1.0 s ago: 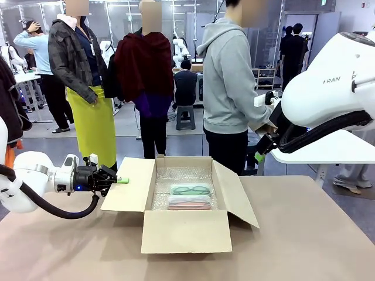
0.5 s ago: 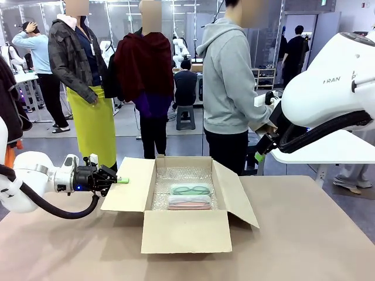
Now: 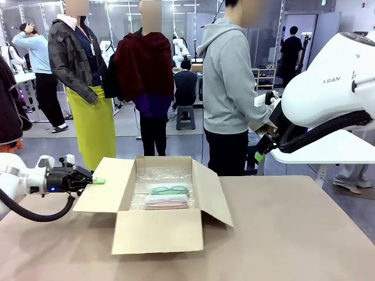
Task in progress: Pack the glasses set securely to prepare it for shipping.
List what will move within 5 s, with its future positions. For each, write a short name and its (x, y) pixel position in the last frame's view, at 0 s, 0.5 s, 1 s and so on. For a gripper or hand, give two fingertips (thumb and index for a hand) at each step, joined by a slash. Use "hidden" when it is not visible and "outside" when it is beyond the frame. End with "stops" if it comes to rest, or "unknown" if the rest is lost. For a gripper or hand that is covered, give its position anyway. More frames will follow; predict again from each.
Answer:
cardboard box with glasses cases: (158, 204) (131, 206) (102, 209) (79, 211) (67, 213) stops
empty cardboard box lined with bubble wrap: (267, 117) (267, 117) (266, 117) (264, 119) (260, 117) (239, 113) (198, 120) (176, 170) (175, 200) (174, 205) (173, 206)
human hand on the left: (279, 122)/(275, 131) (279, 122)/(275, 131) (278, 122)/(274, 132) (272, 121)/(268, 131) (264, 111)/(260, 120) (227, 101)/(223, 112) (146, 110)/(142, 131) (139, 133)/(136, 138) (142, 152)/(139, 152) (141, 156)/(137, 154) (146, 158)/(141, 160)
human hand on the right: outside outside outside outside (273, 101)/(281, 103) (268, 98)/(273, 103) (233, 127)/(228, 138) (204, 152)/(209, 157) (201, 162)/(207, 164) (208, 164)/(213, 167) (221, 162)/(220, 167)
robot's left gripper: (106, 182)/(107, 182) (82, 187)/(82, 188) (47, 188)/(47, 189) (17, 190)/(17, 191) (12, 187)/(12, 188) (5, 178)/(8, 196) outside outside outside outside (10, 130)/(11, 142)

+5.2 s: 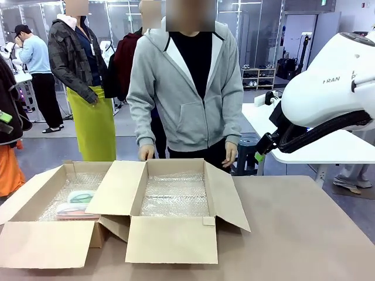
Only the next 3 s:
human hand on the left: (149, 159)/(144, 163) (186, 163)/(180, 169) (229, 148)/(223, 153) (237, 146)/(231, 151) (238, 153)/(230, 159) (238, 154)/(231, 161) (242, 154)/(234, 160)
human hand on the right: (227, 160)/(223, 166) (231, 141)/(231, 146) outside outside outside outside outside
robot's left gripper: (10, 119)/(11, 128) (7, 112)/(9, 108) (22, 112)/(26, 99) (46, 128)/(53, 113) (49, 129)/(55, 114) stops

